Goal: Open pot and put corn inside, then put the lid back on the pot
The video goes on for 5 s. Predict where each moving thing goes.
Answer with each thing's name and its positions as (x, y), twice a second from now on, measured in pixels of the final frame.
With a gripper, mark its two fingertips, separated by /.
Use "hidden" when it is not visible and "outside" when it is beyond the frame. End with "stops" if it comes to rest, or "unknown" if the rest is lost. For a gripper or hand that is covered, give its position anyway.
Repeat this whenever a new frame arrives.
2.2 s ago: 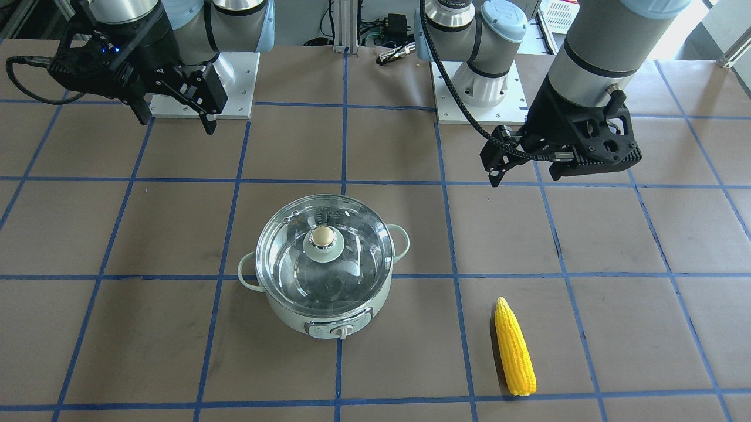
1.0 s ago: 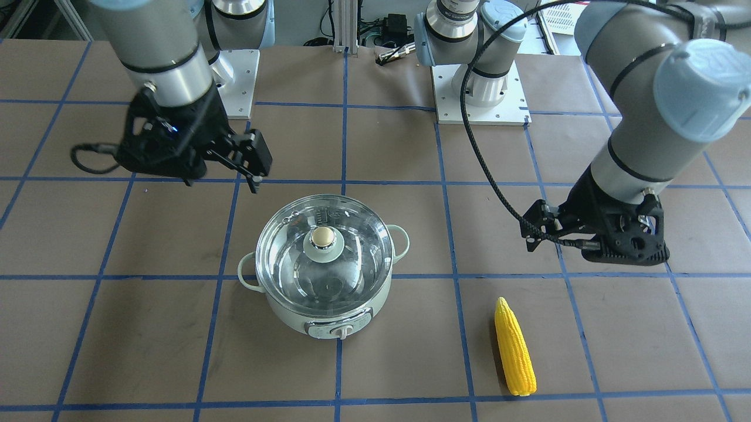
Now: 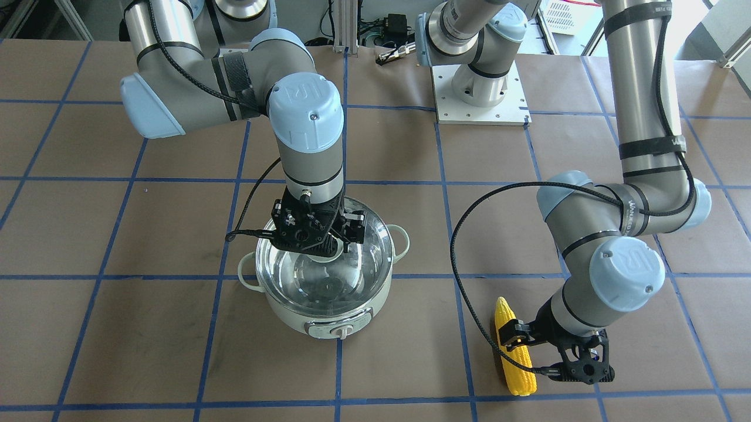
glass pot lid: (324, 250) (283, 222) (242, 194) (203, 168) (187, 154) (171, 140) (161, 131) (161, 131) (161, 132) (172, 149) (205, 184)
yellow corn cob: (515, 348) (519, 336) (523, 323) (522, 310) (452, 289) (382, 268) (336, 260) (329, 270) stops
robot's left gripper: (555, 350)/(508, 350) (538, 363)/(494, 364) (523, 364)/(503, 366) (530, 331)/(510, 334) (435, 281)/(432, 281) (356, 251)/(353, 251) (335, 265)/(332, 265) (334, 273)/(322, 271) (357, 261)/(312, 255) (394, 243)/(344, 236) (486, 222)/(431, 215)
robot's right gripper: (346, 248)/(299, 241) (334, 248)/(308, 244) (317, 236)/(288, 232) (213, 157)/(180, 153) (171, 123)/(138, 119) (169, 122)/(136, 118) (170, 122)/(137, 118) (171, 122)/(138, 118) (171, 122)/(137, 119) (168, 128)/(134, 125) (226, 185)/(194, 182)

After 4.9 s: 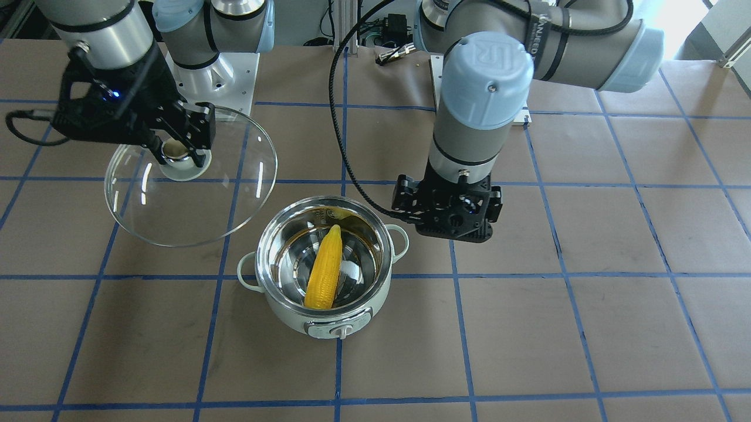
glass pot lid: (190, 175) (251, 213) (310, 250) (318, 250) stops
robot's left gripper: (464, 228)/(410, 222) (519, 195)/(461, 190) stops
robot's right gripper: (200, 164)/(167, 162) (301, 230)/(272, 226) (322, 246)/(294, 241) (325, 247)/(299, 241) (333, 249)/(307, 244) (333, 249)/(307, 244) (334, 248)/(308, 243) (334, 248)/(309, 242) (334, 249)/(308, 243) (334, 249)/(307, 243) (343, 247)/(294, 237)

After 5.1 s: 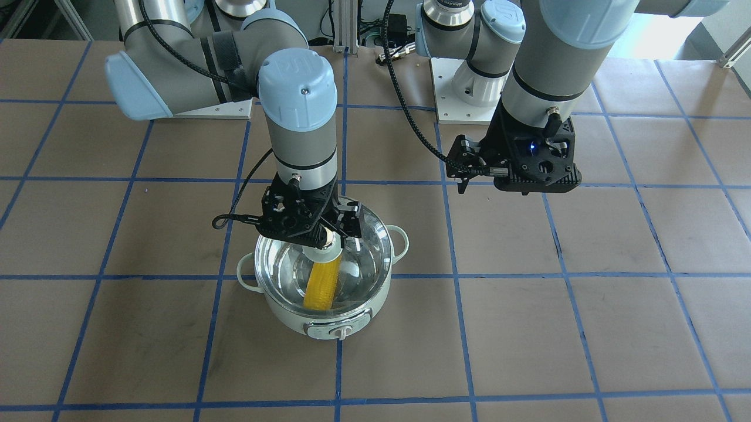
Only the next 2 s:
robot's right gripper: (341, 245)/(291, 235) (269, 179)/(211, 169) (215, 126)/(153, 117) (211, 126)/(149, 117) (209, 129)/(145, 121)

